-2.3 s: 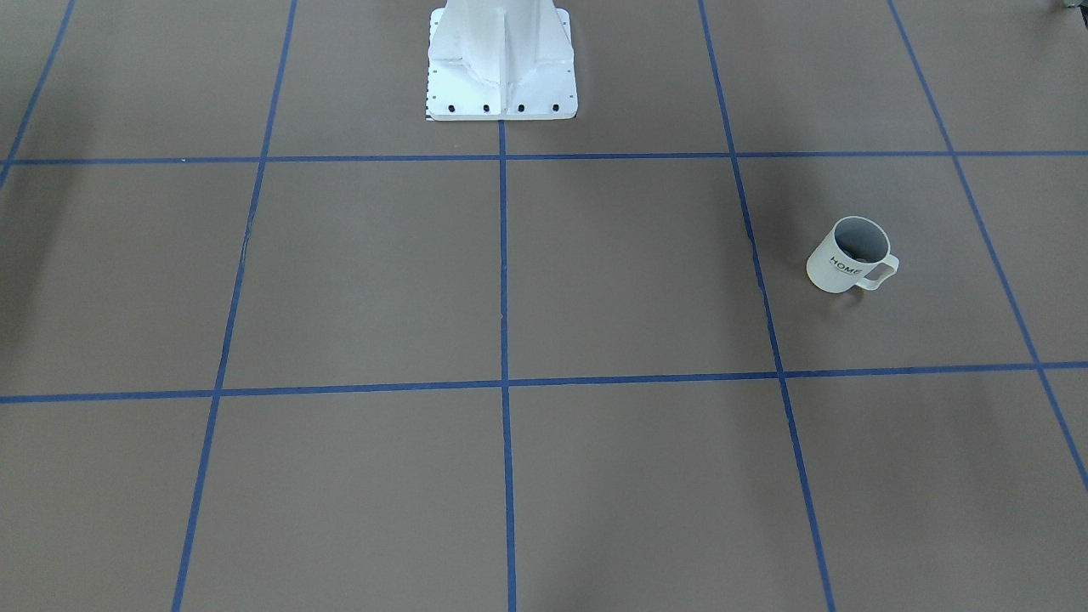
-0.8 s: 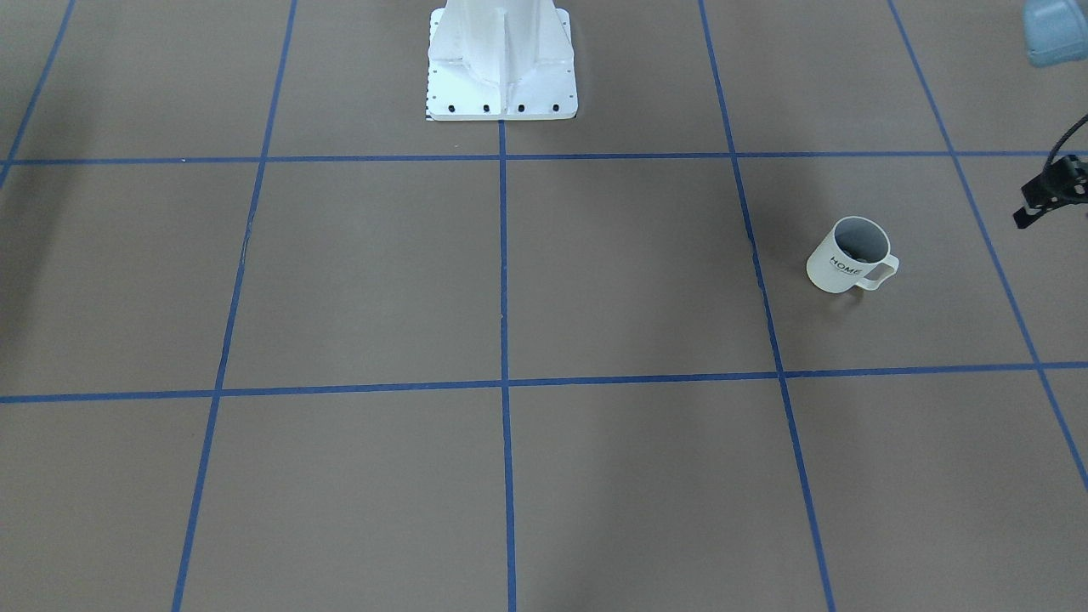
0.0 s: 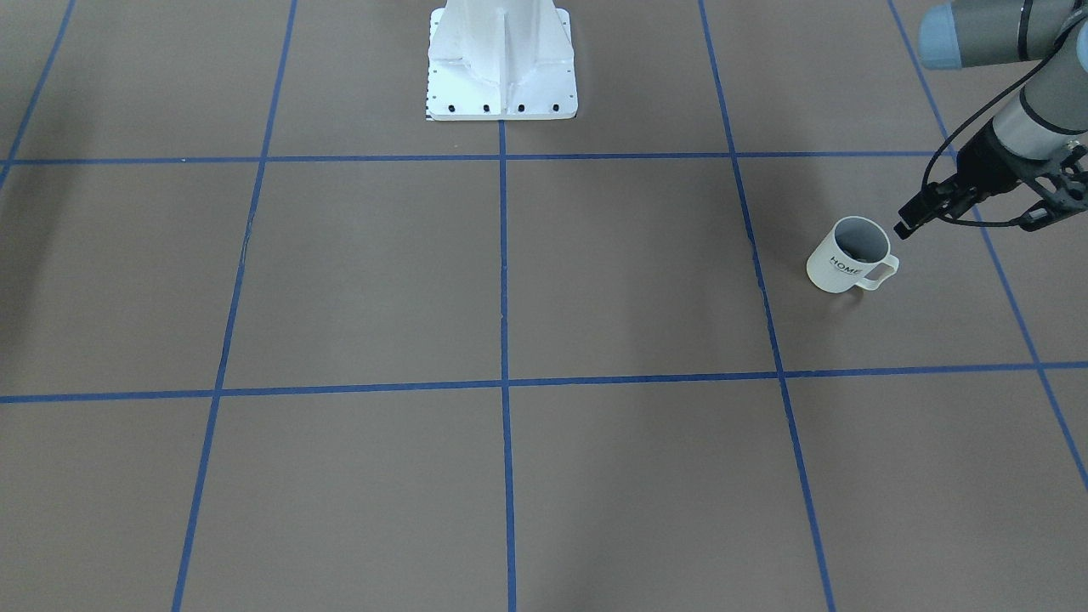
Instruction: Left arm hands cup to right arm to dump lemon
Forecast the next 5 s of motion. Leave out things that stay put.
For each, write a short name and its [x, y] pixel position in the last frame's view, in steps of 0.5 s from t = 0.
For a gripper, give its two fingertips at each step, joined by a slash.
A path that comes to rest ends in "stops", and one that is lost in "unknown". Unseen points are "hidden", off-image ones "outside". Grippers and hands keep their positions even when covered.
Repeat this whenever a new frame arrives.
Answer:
white HOME mug: [850, 255] [850, 255] [850, 255] [848, 252] [844, 246] [829, 283] [813, 326] [754, 340] [693, 353] [627, 354] [551, 310]
yellow-green lemon slices: hidden hidden hidden hidden hidden hidden [814, 335] [756, 347] [696, 359] [630, 359] [552, 314]
robot's left gripper: [949, 216]/[900, 233] [923, 221]/[874, 241] [895, 231]/[850, 249] [878, 236]/[857, 244] [868, 232]/[866, 232] [882, 228]/[881, 229] [841, 299]/[839, 300] [794, 355]/[793, 357] [739, 351]/[738, 353] [657, 327]/[655, 329] [576, 282]/[574, 284]
robot's right gripper: outside outside outside outside outside outside outside [4, 294]/outside [262, 302]/[187, 358] [449, 241]/[393, 296] [480, 222]/[426, 276]

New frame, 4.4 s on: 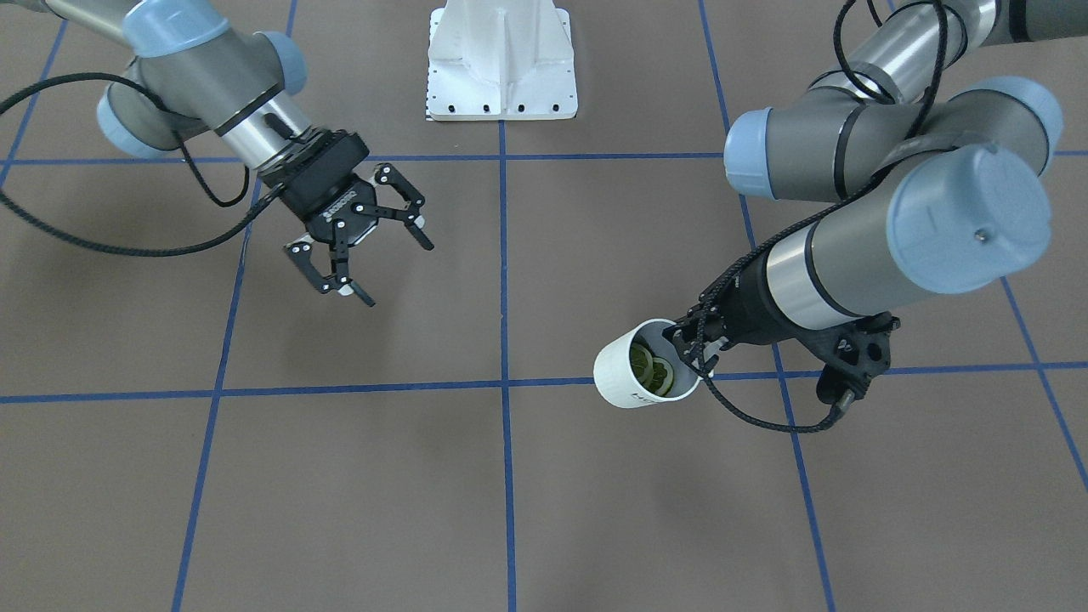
white HOME mug: [644, 364] [562, 317] [525, 291] [492, 267] [482, 254] [473, 241] [472, 241] [471, 240] [378, 256] [218, 283] hidden
yellow-green lemon slices: [648, 369] [564, 321] [526, 295] [492, 271] [481, 257] [471, 245] [470, 244] [470, 243] [378, 258] [222, 284] hidden
robot's left gripper: [675, 334]/[673, 336] [591, 291]/[589, 293] [545, 263]/[543, 265] [525, 246]/[523, 248] [515, 235]/[513, 236] [506, 221]/[504, 223] [505, 217]/[503, 219] [521, 207]/[484, 225] [552, 233]/[493, 264] [593, 300]/[536, 331] [609, 311]/[553, 342]
robot's right gripper: [425, 254]/[366, 309] [478, 222]/[424, 277] [488, 221]/[433, 274] [489, 226]/[432, 279] [493, 228]/[436, 278] [495, 227]/[439, 276] [502, 226]/[447, 274] [502, 231]/[451, 275] [473, 242]/[419, 284] [292, 294]/[220, 325] [98, 249]/[13, 270]

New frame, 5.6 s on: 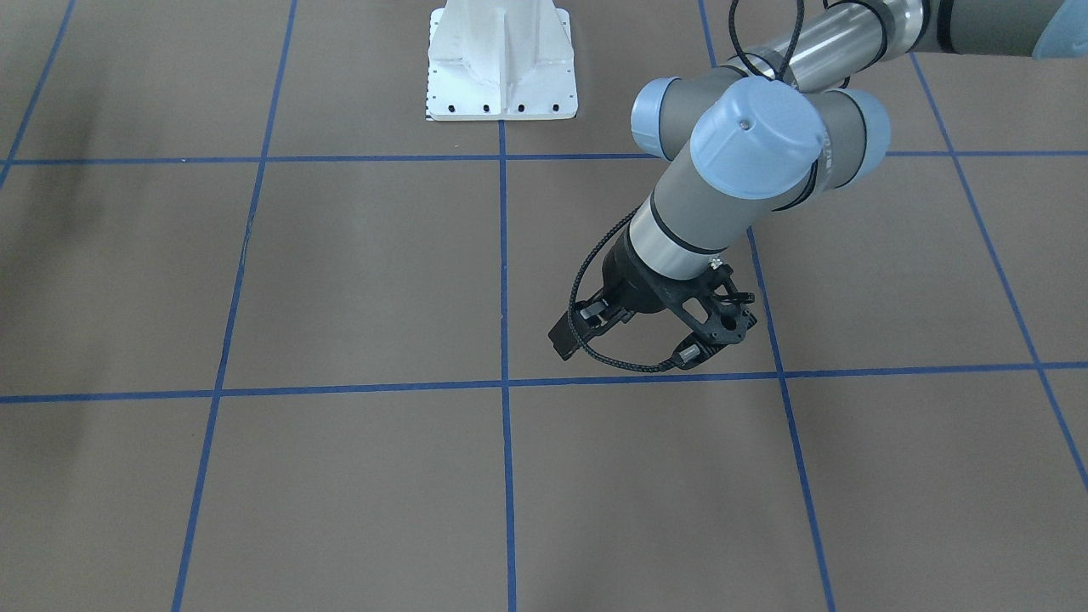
robot's left gripper: [618, 318]/[563, 350] [621, 317]/[565, 349] [669, 339]/[607, 361] [726, 358]/[661, 370] [745, 364]/[678, 373] [745, 363]/[678, 372] [744, 363]/[678, 372] [748, 362]/[682, 371] stops

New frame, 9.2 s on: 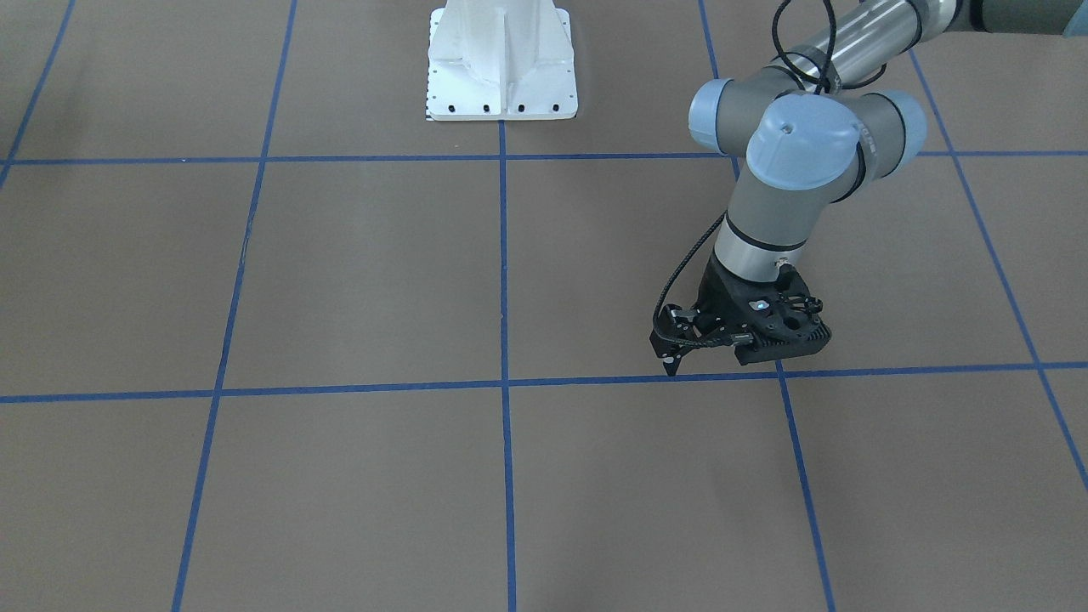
robot's left gripper: [736, 360]/[671, 369] [730, 359]/[664, 368] [728, 359]/[662, 368] [725, 359]/[659, 367] [721, 357]/[656, 365] [720, 355]/[655, 363] [720, 352]/[655, 359] [720, 350]/[656, 358] [720, 351]/[656, 359] [692, 335]/[628, 341] [640, 304]/[578, 316]
robot's right gripper: outside outside outside outside outside outside outside outside outside [225, 418]/[140, 442] [367, 361]/[294, 380]

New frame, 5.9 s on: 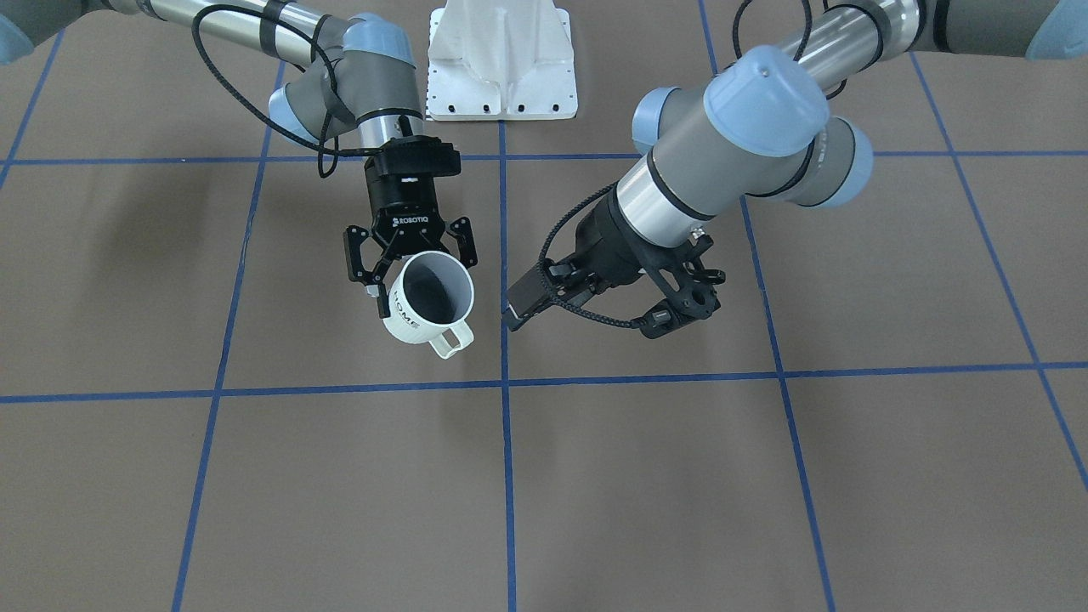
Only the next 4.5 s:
white HOME mug: [428, 301] [433, 301] [438, 301] [442, 300] [444, 297] [443, 294] [440, 292] [484, 326] [552, 379] [619, 432]
robot's left gripper: [568, 305]/[512, 322] [544, 294]/[487, 308] [528, 285]/[474, 296] [506, 279]/[463, 287] [499, 284]/[470, 290] [496, 288]/[473, 292] [473, 281]/[469, 282] [481, 281]/[477, 282] [538, 331]/[535, 332] [648, 406]/[645, 408]

